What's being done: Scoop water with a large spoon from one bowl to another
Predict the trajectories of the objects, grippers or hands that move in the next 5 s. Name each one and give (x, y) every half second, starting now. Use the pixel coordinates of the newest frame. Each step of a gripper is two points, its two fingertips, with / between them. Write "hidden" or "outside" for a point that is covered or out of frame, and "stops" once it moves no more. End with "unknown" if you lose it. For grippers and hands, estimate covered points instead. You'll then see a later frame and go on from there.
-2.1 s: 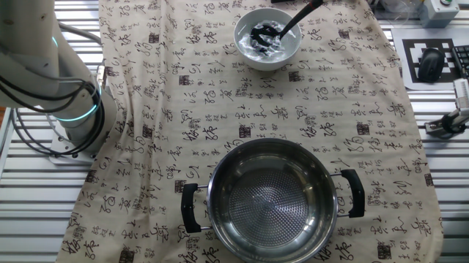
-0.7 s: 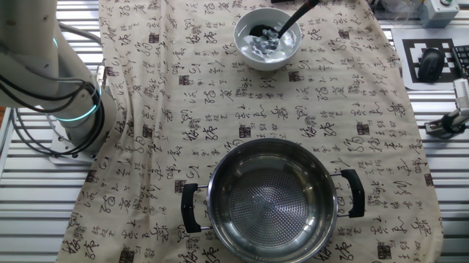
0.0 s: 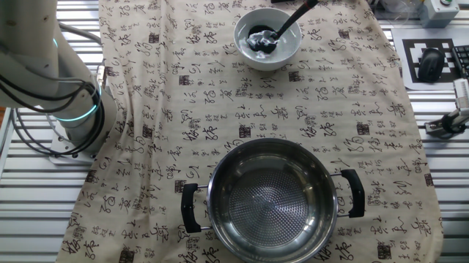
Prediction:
black ladle with red accents: (284, 26) (284, 26) (283, 26) (283, 26) (287, 30) (292, 33) (295, 36) stops

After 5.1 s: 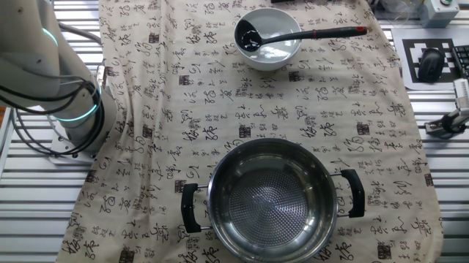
gripper: outside/(319, 3) outside/(320, 10) (322, 11)/(328, 31) (322, 13)/(326, 33) (323, 13)/(324, 33) (327, 17)/(328, 36) (327, 19)/(328, 38) (327, 19)/(328, 38) (327, 23)/(329, 43) (330, 24)/(331, 44) (331, 24)/(333, 43)

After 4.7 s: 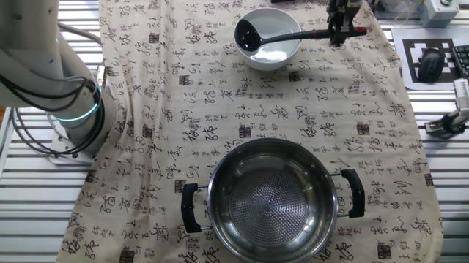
gripper: (330, 24)/(331, 44) (331, 24)/(333, 43) (329, 26)/(330, 42) (329, 26)/(330, 42) (329, 26)/(330, 42) (329, 26)/(330, 42) (327, 27)/(329, 43) (326, 29)/(328, 42) (324, 30)/(325, 42) (322, 31)/(323, 43) (320, 31)/(321, 44)

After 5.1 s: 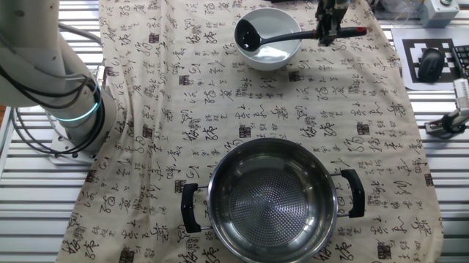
black ladle with red accents: (295, 36) (295, 36) (295, 36) (295, 35) (296, 34) (297, 31) (299, 27) (304, 26) (311, 22) (314, 19) (314, 19)
gripper: (319, 32)/(320, 44) (319, 32)/(320, 44) (319, 32)/(319, 44) (319, 32)/(319, 44) (319, 35)/(319, 41) (322, 29)/(322, 35) (323, 26)/(323, 32) (328, 24)/(329, 30) (335, 18)/(336, 25) (338, 14)/(339, 21) (338, 15)/(339, 21)

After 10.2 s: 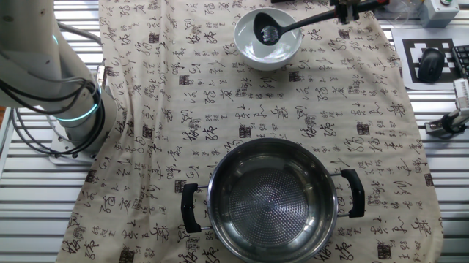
black ladle with red accents: (317, 18) (314, 20) (313, 21) (313, 22) (312, 22) (311, 20) (311, 18) (309, 17) (307, 16) (305, 17) (303, 18)
gripper: (339, 12)/(340, 19) (336, 15)/(337, 22) (335, 17)/(336, 23) (335, 17)/(336, 24) (335, 15)/(336, 22) (334, 12)/(335, 19) (335, 9)/(336, 16) (334, 6)/(335, 13) (332, 8)/(333, 15) (330, 8)/(332, 15) (328, 10)/(329, 17)

